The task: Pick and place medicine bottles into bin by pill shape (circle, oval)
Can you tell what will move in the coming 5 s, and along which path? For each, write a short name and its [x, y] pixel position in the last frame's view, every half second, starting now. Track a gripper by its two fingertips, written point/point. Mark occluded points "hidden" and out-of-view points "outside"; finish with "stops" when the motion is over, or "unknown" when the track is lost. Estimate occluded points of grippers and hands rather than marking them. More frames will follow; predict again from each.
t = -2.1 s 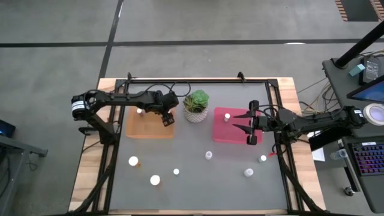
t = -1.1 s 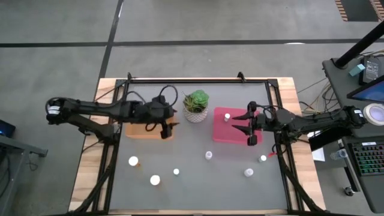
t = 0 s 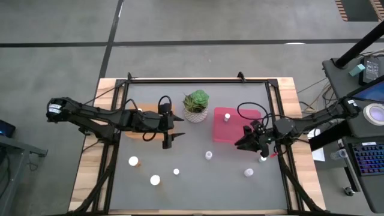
white medicine bottle: [248, 173] [248, 173] [248, 173] hidden hidden hidden hidden hidden hidden hidden [230, 178]
robot's right gripper: [238, 147]/[236, 145] [233, 158]/[233, 155] [244, 165]/[247, 161] [249, 177]/[254, 173] [246, 179]/[254, 172] [247, 178]/[254, 172] [247, 178]/[253, 173] [247, 178]/[251, 174] [228, 174]/[228, 168] [231, 180]/[226, 173] [242, 183]/[235, 176]

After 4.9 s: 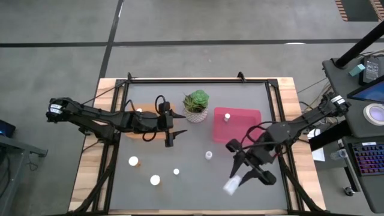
white medicine bottle: [232, 185] [223, 152] [215, 125] hidden hidden hidden hidden hidden hidden hidden hidden
robot's right gripper: [242, 184]/[235, 177] [221, 149]/[218, 140] [223, 120]/[225, 115] [239, 122]/[243, 119] [245, 118]/[250, 116] [242, 118]/[246, 115] [240, 121]/[243, 118] [246, 121]/[249, 118] [243, 121]/[246, 117] stops

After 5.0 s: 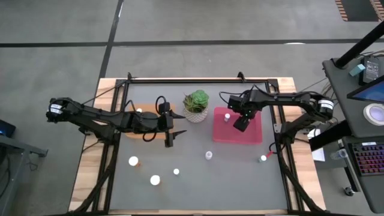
robot's left gripper: [185, 118]/[187, 129] [185, 118]/[187, 129] [185, 119]/[187, 131] [186, 125]/[188, 136] [193, 123]/[196, 135] [190, 145]/[193, 155] [176, 165]/[177, 177] [175, 166]/[175, 177] [175, 165]/[176, 176] [177, 167]/[177, 175] [177, 169]/[177, 173]
robot's right gripper: [241, 120]/[245, 115] [239, 115]/[243, 109] [229, 119]/[232, 111] [231, 132]/[231, 122] [247, 132]/[246, 122] [254, 129]/[254, 118] stops

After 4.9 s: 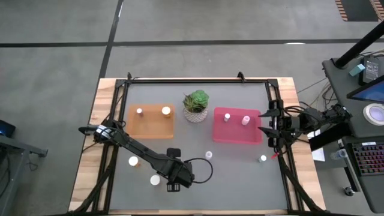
small clear bottle with white cap: hidden hidden hidden hidden [230, 122] [235, 127] [233, 128] [231, 131] [228, 133] stops
robot's left gripper: [177, 169]/[177, 173] [179, 169]/[179, 173] [195, 152]/[195, 156] [213, 132]/[213, 136] [226, 119]/[227, 123] [231, 123]/[232, 127] [229, 125]/[231, 128] [228, 124]/[231, 130] [231, 124]/[233, 130] [220, 131]/[221, 139] [187, 140]/[188, 148]
robot's right gripper: [254, 129]/[254, 119] [254, 129]/[254, 118] [254, 129]/[253, 118] [252, 127]/[253, 117] [260, 124]/[260, 114] [262, 124]/[262, 114] [262, 124]/[262, 114] [262, 124]/[262, 114] [262, 124]/[262, 114] [262, 124]/[261, 114] [258, 123]/[257, 113]

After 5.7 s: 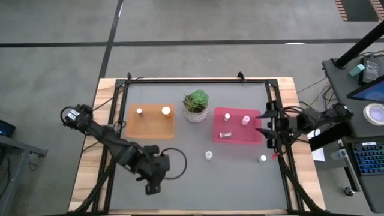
robot's left gripper: [162, 170]/[163, 178] [156, 183]/[158, 190] [148, 174]/[150, 181] [152, 170]/[154, 185] [154, 172]/[155, 188] [156, 175]/[156, 187] [156, 176]/[156, 184] [160, 168]/[160, 177] [155, 127]/[158, 136] [150, 110]/[154, 117] [149, 107]/[153, 114]

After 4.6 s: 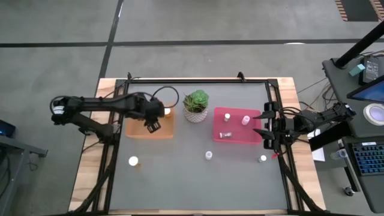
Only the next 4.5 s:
robot's left gripper: [150, 110]/[154, 117] [150, 106]/[154, 112] [151, 106]/[155, 112] [152, 107]/[155, 113] [152, 106]/[156, 114] [151, 103]/[155, 112] [167, 112]/[170, 122] [181, 133]/[181, 145] [176, 145]/[175, 157] [176, 141]/[176, 153]
robot's right gripper: [248, 131]/[248, 121] [248, 131]/[248, 121] [248, 131]/[248, 121] [248, 131]/[248, 121] [248, 131]/[248, 121] [248, 129]/[248, 119] [247, 129]/[247, 120] [241, 133]/[239, 124] [232, 137]/[231, 128] [223, 151]/[223, 143]

